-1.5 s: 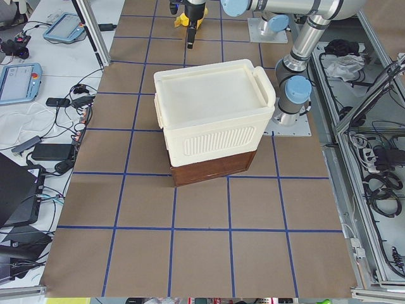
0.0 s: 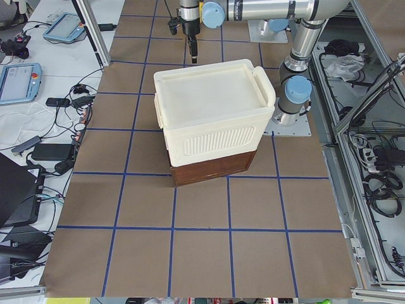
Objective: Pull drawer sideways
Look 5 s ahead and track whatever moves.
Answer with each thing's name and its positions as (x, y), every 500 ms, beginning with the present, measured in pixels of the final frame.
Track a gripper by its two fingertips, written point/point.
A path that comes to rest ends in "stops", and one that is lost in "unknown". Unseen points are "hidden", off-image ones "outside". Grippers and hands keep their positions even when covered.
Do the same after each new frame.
black robot gripper: (194, 63)/(194, 60) (193, 74)/(193, 71) (191, 85)/(191, 81) (191, 92)/(191, 87) (191, 97)/(191, 93) (190, 102)/(189, 98) (189, 107)/(188, 102) (188, 110)/(187, 106) stops

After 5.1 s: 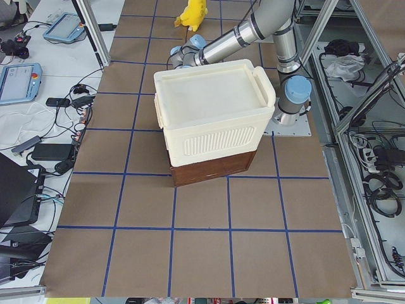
black robot gripper: (187, 112)/(187, 108) (187, 111)/(187, 107) (187, 110)/(187, 106) (187, 110)/(187, 106) (187, 110)/(187, 106) (187, 110)/(187, 106) (187, 109)/(186, 105) (186, 108)/(186, 104) (186, 106)/(185, 102) (186, 104)/(185, 100) (185, 101)/(184, 97)

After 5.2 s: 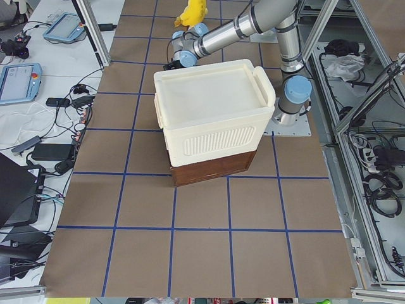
black robot gripper: (185, 100)/(184, 96) (184, 97)/(184, 94) (184, 95)/(183, 91) (184, 93)/(183, 89) (184, 91)/(183, 87) (183, 90)/(183, 86) (179, 76)/(181, 72) (174, 62)/(179, 58) (178, 54)/(182, 51) (184, 47)/(185, 45) (186, 45)/(188, 44)

